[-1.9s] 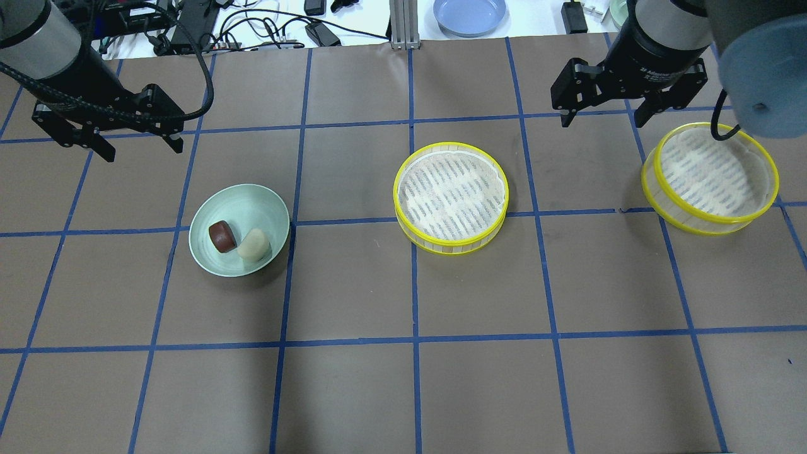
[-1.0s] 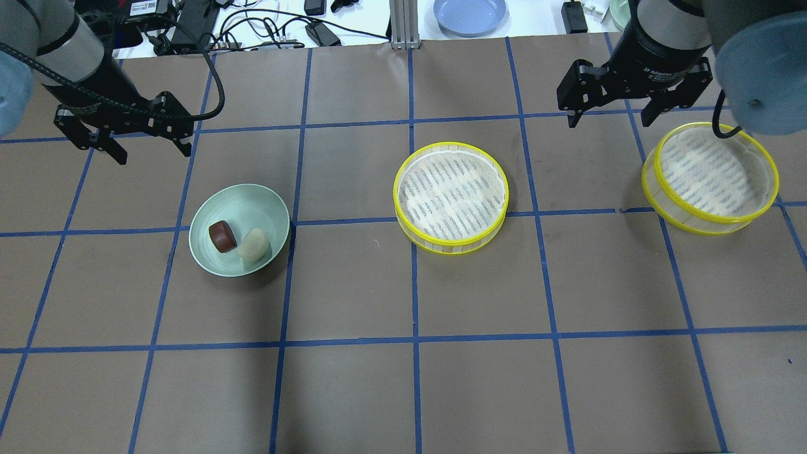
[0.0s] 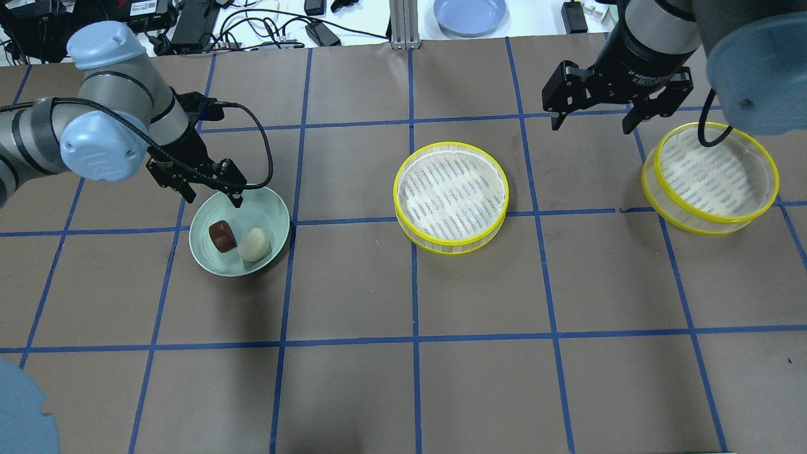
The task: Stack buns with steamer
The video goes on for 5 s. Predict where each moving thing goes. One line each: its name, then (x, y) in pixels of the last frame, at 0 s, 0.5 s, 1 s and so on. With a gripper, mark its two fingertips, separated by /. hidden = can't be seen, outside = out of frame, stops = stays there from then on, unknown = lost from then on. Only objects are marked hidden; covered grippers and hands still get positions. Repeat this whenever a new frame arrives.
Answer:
white bun: (253, 245) (253, 245) (253, 245) (253, 245) (253, 245) (253, 245) (268, 201) (330, 173) (372, 179) (414, 186) (418, 193)
yellow steamer tray with liner: (711, 178) (711, 178) (711, 178) (711, 178) (711, 178) (711, 178) (711, 178) (711, 178) (717, 181) (723, 185) (708, 150)
robot's left gripper: (195, 200)/(238, 204) (214, 207)/(251, 217) (224, 226)/(261, 235) (231, 224)/(266, 234) (239, 232)/(266, 240) (251, 234)/(253, 235) (264, 189)/(266, 190) (329, 163)/(331, 162) (397, 163)/(399, 162) (416, 181)/(420, 178) (391, 176)/(426, 156)
robot's right gripper: (556, 124)/(621, 129) (555, 124)/(620, 128) (557, 126)/(621, 130) (588, 118)/(653, 123) (708, 126)/(767, 130) (756, 156)/(806, 157) (759, 162)/(802, 161) (753, 173)/(788, 170) (759, 183)/(769, 182) (785, 163)/(789, 162) (780, 141)/(785, 141)

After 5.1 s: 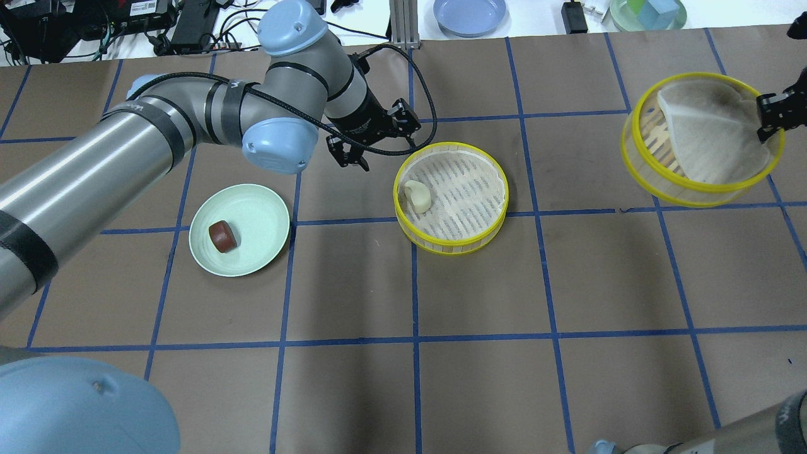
brown bun: (222, 236) (222, 236) (222, 236) (222, 236) (222, 236) (222, 236) (222, 229) (215, 203) (226, 176) (272, 155) (344, 148)
yellow steamer tray with liner: (702, 139) (618, 129) (526, 141) (463, 162) (451, 175) (451, 182) stops
robot's left gripper: (371, 167)/(411, 146) (263, 139)/(309, 125) (195, 153)/(242, 141) (188, 206)/(232, 190) (198, 228)/(240, 209) (205, 235)/(244, 217) (221, 224)/(231, 219) (213, 195)/(219, 192) (222, 167)/(226, 165) (261, 145)/(264, 142) (338, 135)/(341, 131)
robot's right gripper: (764, 136)/(769, 136) (673, 127)/(678, 128) (551, 155)/(556, 156) (513, 176)/(518, 177) (509, 187)/(514, 188) (508, 193)/(513, 194) (509, 187)/(513, 188) (508, 189)/(513, 190) (506, 190)/(514, 192) (497, 162)/(543, 173) (526, 135)/(588, 150)

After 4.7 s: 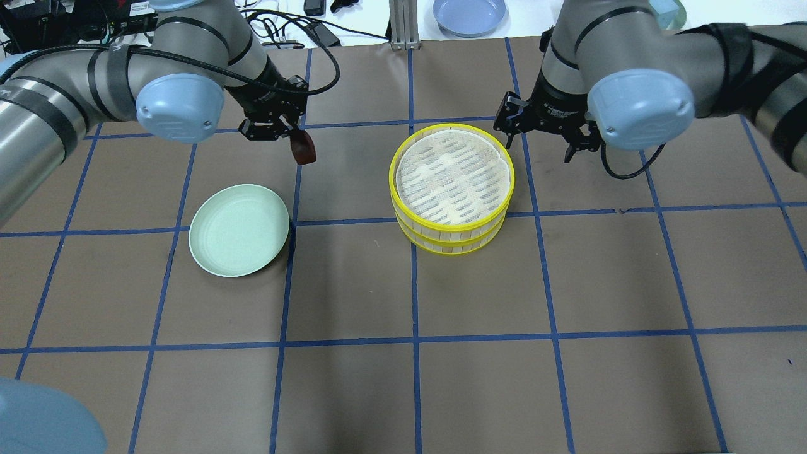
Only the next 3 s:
brown bun: (303, 148) (378, 149) (412, 166) (438, 178) (450, 169) stops
robot's left gripper: (295, 138)/(298, 134) (368, 139)/(370, 135) (401, 154)/(405, 148) (394, 159)/(417, 126) (308, 125)/(350, 97) (208, 117)/(262, 107) (176, 137)/(236, 130)
robot's right gripper: (511, 145)/(564, 158) (533, 130)/(602, 146) (541, 129)/(615, 137) (547, 111)/(622, 110) (547, 108)/(621, 107) (540, 112)/(612, 109) (542, 121)/(614, 116)

